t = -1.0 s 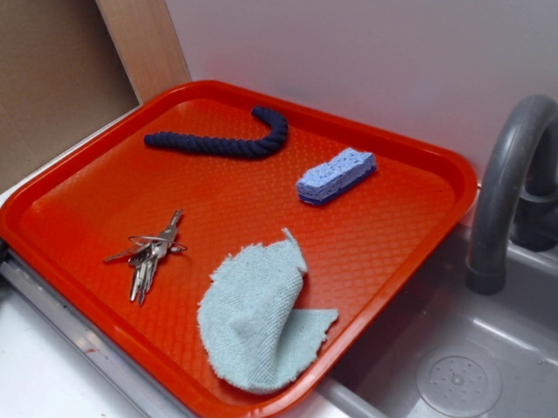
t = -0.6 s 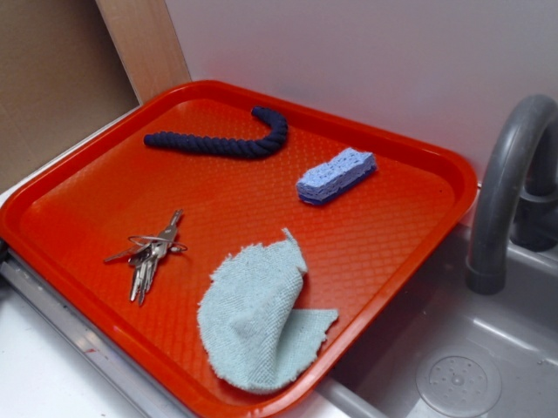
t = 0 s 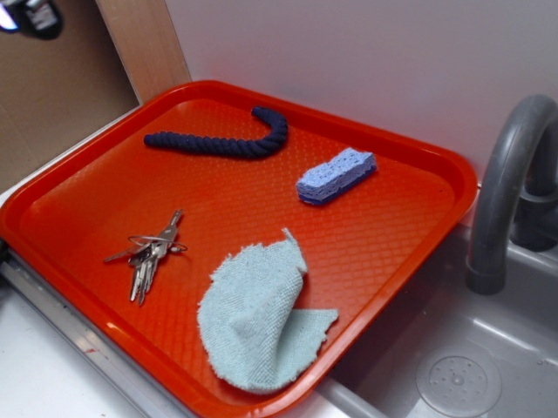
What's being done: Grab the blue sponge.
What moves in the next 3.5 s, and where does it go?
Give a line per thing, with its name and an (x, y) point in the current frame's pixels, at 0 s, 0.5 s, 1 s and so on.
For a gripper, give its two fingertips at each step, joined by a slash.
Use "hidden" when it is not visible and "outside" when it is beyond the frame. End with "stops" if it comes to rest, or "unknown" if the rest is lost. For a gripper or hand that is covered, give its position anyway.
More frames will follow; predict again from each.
blue sponge: (337, 176) (337, 176) (337, 176) (337, 176) (337, 175) (318, 161) (223, 99) (128, 37)
black robot gripper: (12, 30)/(44, 37) (132, 44)/(167, 57) (195, 89)/(233, 108) (258, 133)/(300, 159) (296, 166)/(337, 195) (275, 167)/(309, 194) (183, 114)/(207, 135) (90, 61)/(106, 76)

